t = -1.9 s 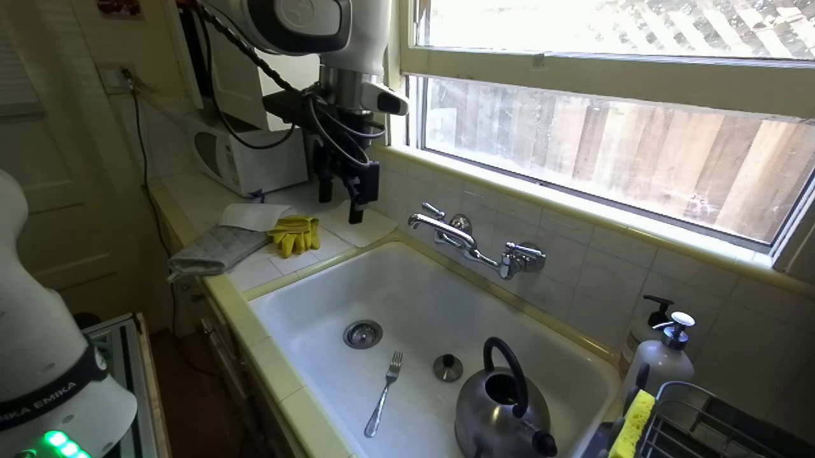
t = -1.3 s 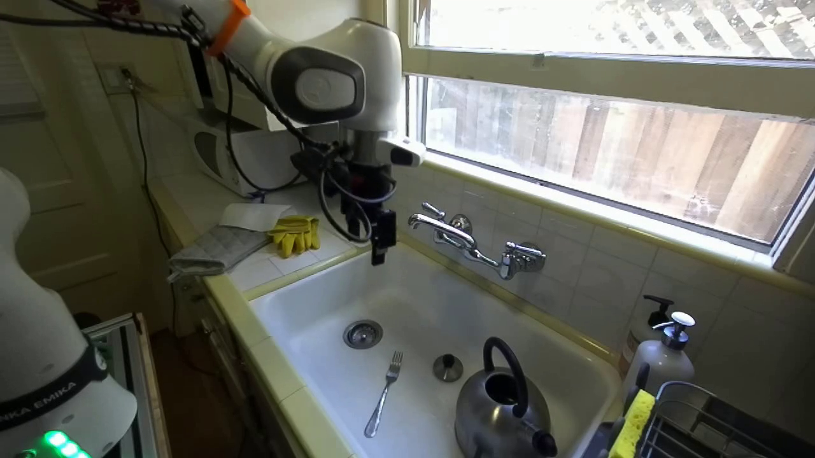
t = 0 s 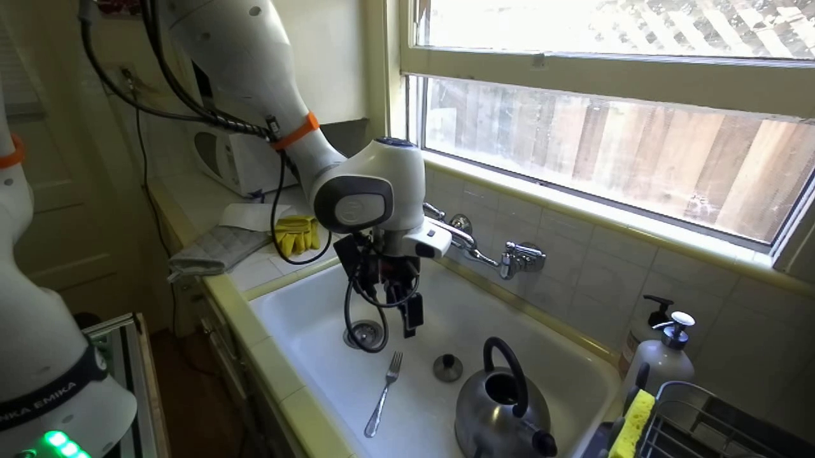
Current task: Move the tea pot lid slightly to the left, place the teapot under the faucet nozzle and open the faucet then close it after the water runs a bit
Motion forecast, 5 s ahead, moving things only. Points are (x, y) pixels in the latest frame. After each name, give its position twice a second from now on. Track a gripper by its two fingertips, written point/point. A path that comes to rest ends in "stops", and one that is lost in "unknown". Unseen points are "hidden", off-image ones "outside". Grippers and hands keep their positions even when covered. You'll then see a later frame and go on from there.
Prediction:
round metal teapot lid: (447, 368) (447, 368) (447, 368) (447, 368) (447, 368) (447, 368) (446, 365) (429, 346) (405, 329) (386, 320) (385, 319)
gripper: (409, 335)/(392, 308) (434, 344)/(415, 318) (443, 357)/(424, 333) (444, 355)/(425, 332) (446, 361)/(427, 339) (451, 365)/(437, 348) (450, 360)/(446, 355) (434, 340)/(429, 336) (403, 321)/(398, 319) (389, 313)/(379, 310) (391, 314)/(365, 307)

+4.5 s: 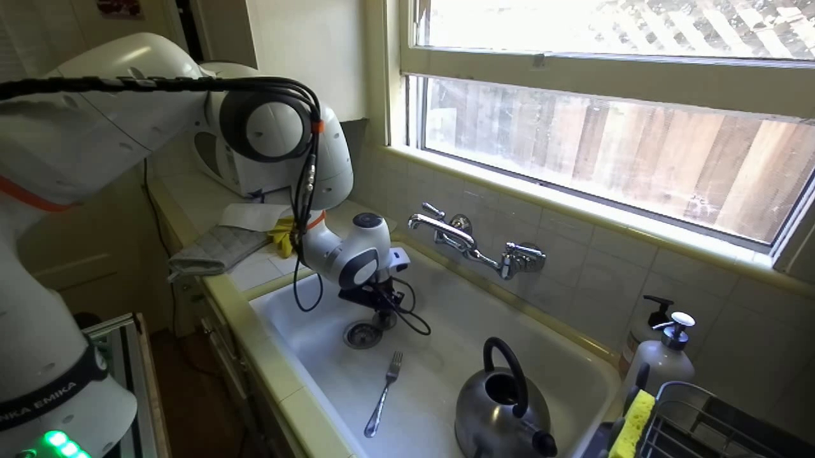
gripper: (390, 313)/(378, 309) (390, 315)/(364, 307) (374, 319)/(347, 307) (374, 311)/(346, 296) (393, 278)/(362, 265) (419, 236)/(388, 226) (429, 213)/(401, 202) (439, 221)/(415, 206) (440, 235)/(419, 217) (438, 245)/(418, 226) (438, 259)/(419, 240)

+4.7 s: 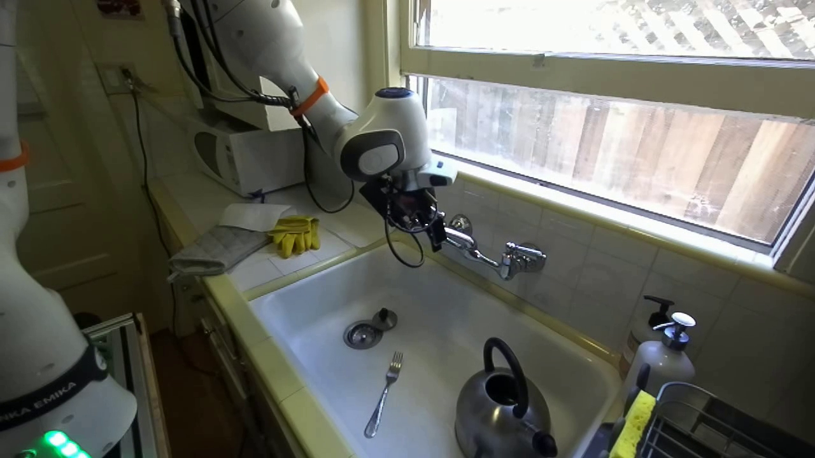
gripper: (437, 250)/(417, 231) (444, 269)/(423, 250) (449, 276)/(428, 256) (452, 282)/(431, 262) (445, 271)/(423, 251) (437, 278)/(418, 252) (452, 317)/(443, 280) (465, 340)/(463, 302) (489, 363)/(492, 323) (503, 370)/(506, 340) (509, 356)/(508, 345)

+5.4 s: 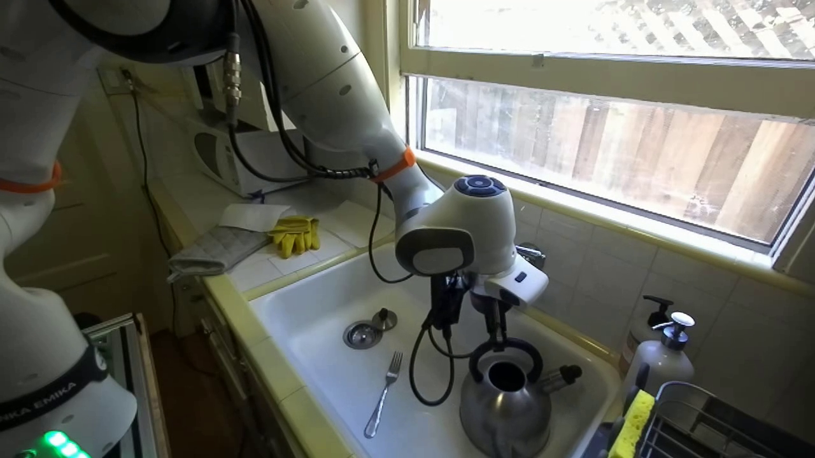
steel teapot with black handle: (508, 403) (488, 391) (468, 374) (453, 366) (445, 361) stops
gripper: (499, 350)/(497, 342) (481, 341)/(478, 333) (462, 325)/(458, 318) (448, 320)/(443, 313) (440, 317)/(435, 310) (434, 310)/(430, 304) (433, 312)/(431, 304) (436, 311)/(434, 302) (444, 312)/(438, 286) (446, 318)/(438, 287) (429, 343)/(419, 311)

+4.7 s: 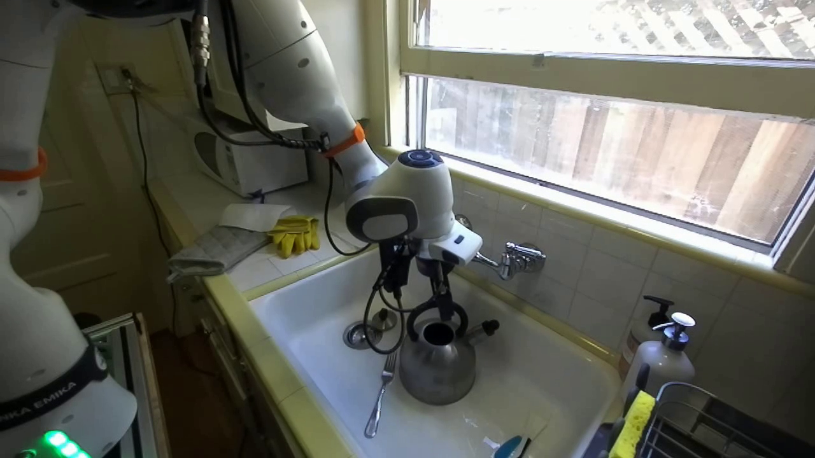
gripper: (446, 319)/(437, 289) (428, 350)/(418, 317) (448, 343)/(429, 314) (471, 317)/(453, 287) (487, 289)/(469, 259) (487, 290)/(469, 260) (518, 288)/(497, 257) (538, 260)/(513, 236) (551, 261)/(524, 239) (563, 264)/(534, 243) (570, 268)/(539, 248)

